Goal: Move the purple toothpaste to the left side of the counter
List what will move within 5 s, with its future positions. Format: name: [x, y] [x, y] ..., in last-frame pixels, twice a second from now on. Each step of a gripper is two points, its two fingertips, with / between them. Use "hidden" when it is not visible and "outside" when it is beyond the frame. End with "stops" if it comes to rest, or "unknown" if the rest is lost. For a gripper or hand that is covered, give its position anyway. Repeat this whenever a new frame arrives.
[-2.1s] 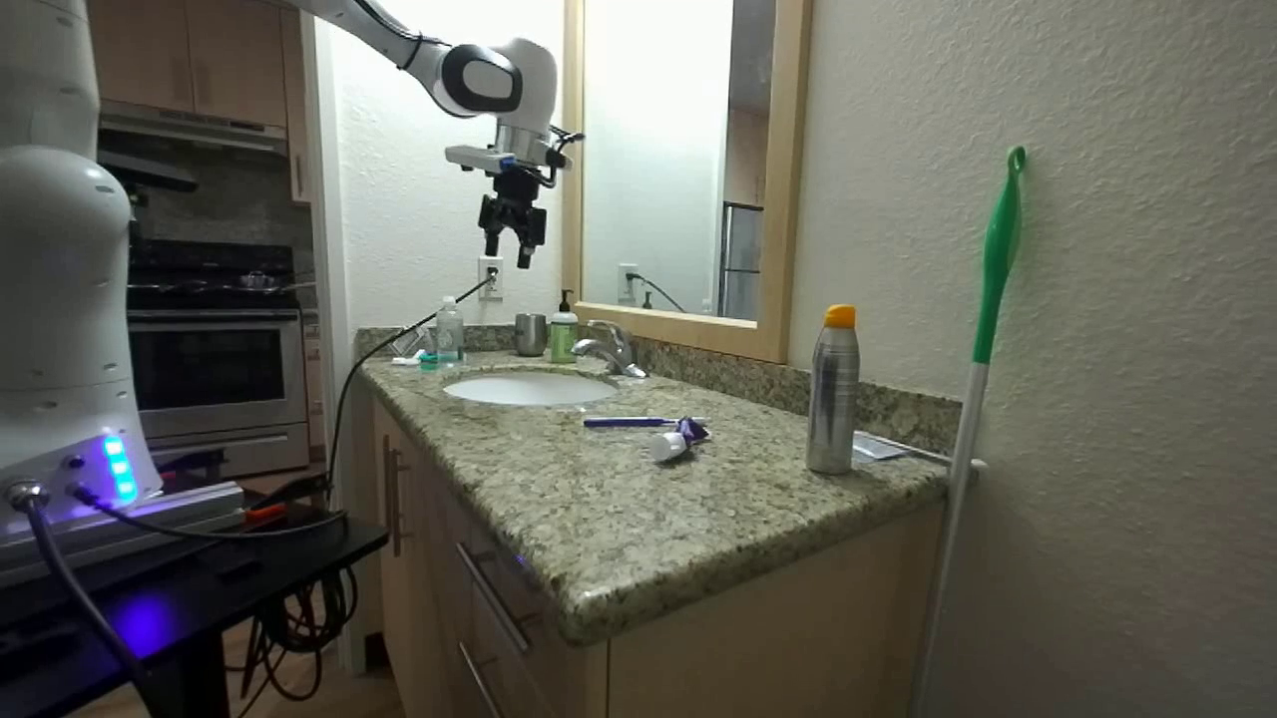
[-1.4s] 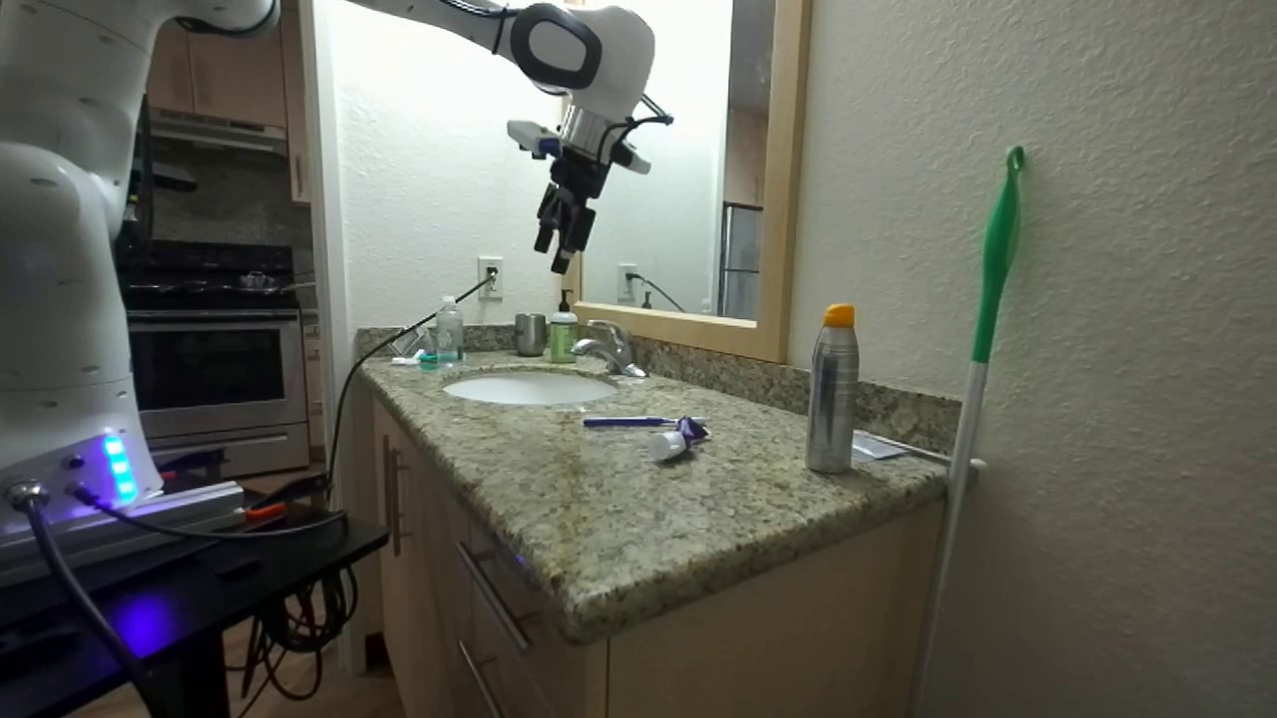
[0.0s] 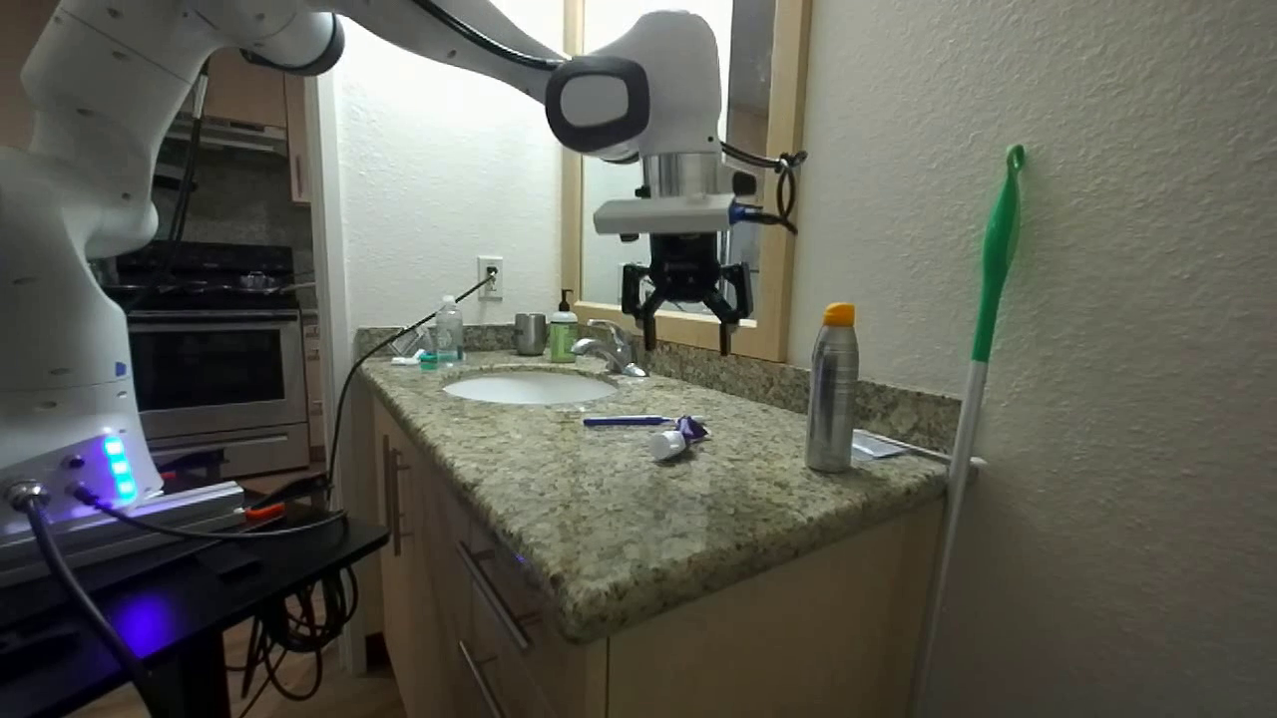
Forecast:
purple toothpaste tube: [678, 439] [678, 439] [678, 439] [678, 439] [670, 435] [662, 430] [641, 406] [578, 342] [542, 321] [512, 314] [439, 305]
gripper: [723, 357]/[654, 354] [724, 371]/[655, 368] [705, 418]/[638, 414] [692, 440]/[632, 431] [687, 447]/[636, 438] [675, 448]/[654, 444] [654, 426]/[647, 425] [569, 353]/[563, 352] [552, 350]/[546, 349] [526, 327]/[521, 327] [446, 320]/[441, 321]

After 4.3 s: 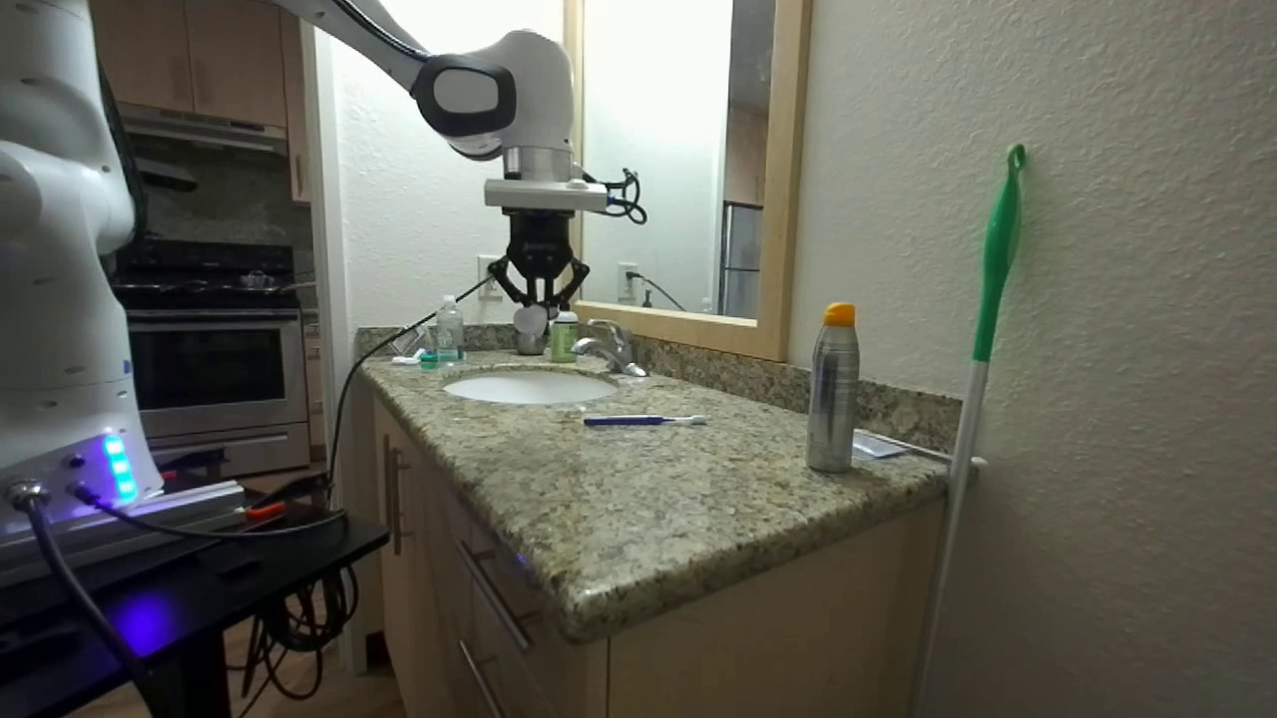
purple toothpaste tube: [537, 317] [463, 308] [422, 311] [397, 292] [381, 253] [393, 244] [406, 235] [421, 229] [439, 229] [454, 238] [465, 264]
gripper: [545, 337]/[540, 337] [471, 322]/[466, 323] [435, 317]/[430, 318] [403, 309]/[398, 310] [381, 260]/[377, 262] [393, 258]/[389, 259] [421, 233]/[418, 235] [430, 241]/[427, 242] [461, 236]/[458, 237] [456, 250]/[453, 251] [479, 287]/[476, 288]

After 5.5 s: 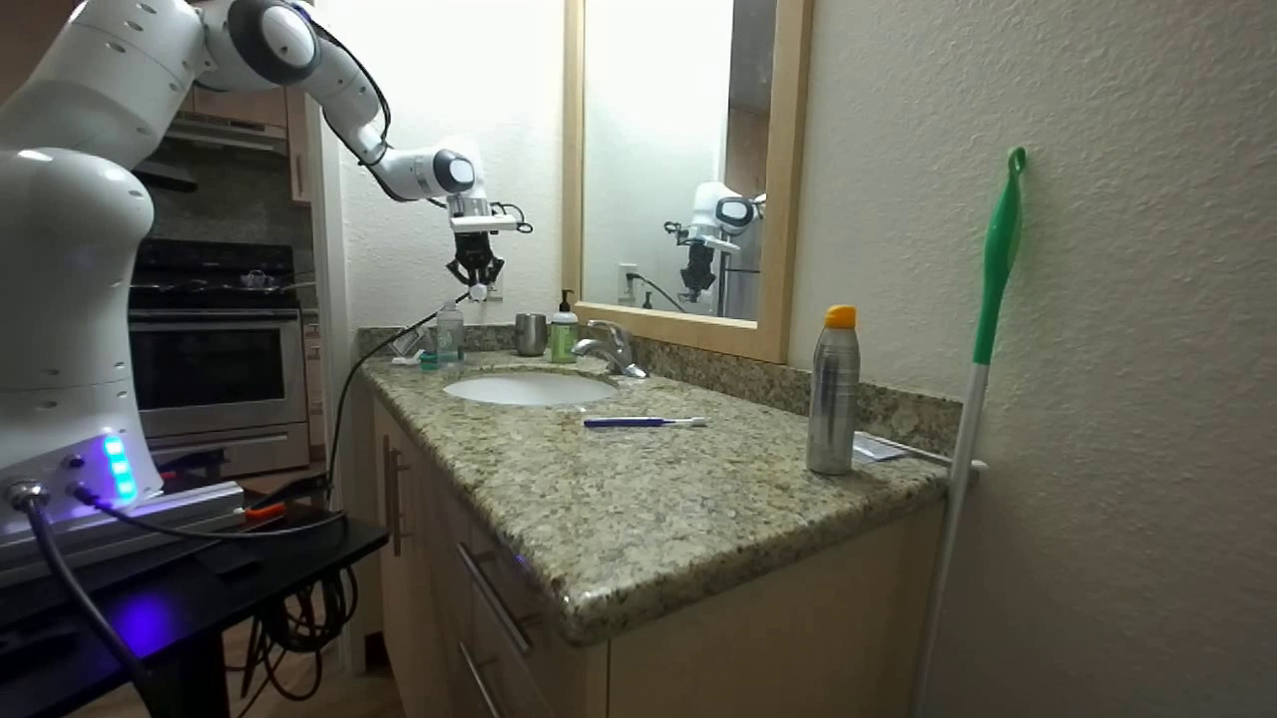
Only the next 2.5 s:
purple toothpaste tube: [477, 291] [481, 317] [484, 328] [489, 336] [496, 346] [501, 355]
gripper: [483, 301]/[480, 302] [486, 329]/[483, 330] [492, 336]/[488, 337] [494, 337]/[490, 338] [502, 327]/[479, 332] [508, 274]/[473, 279]

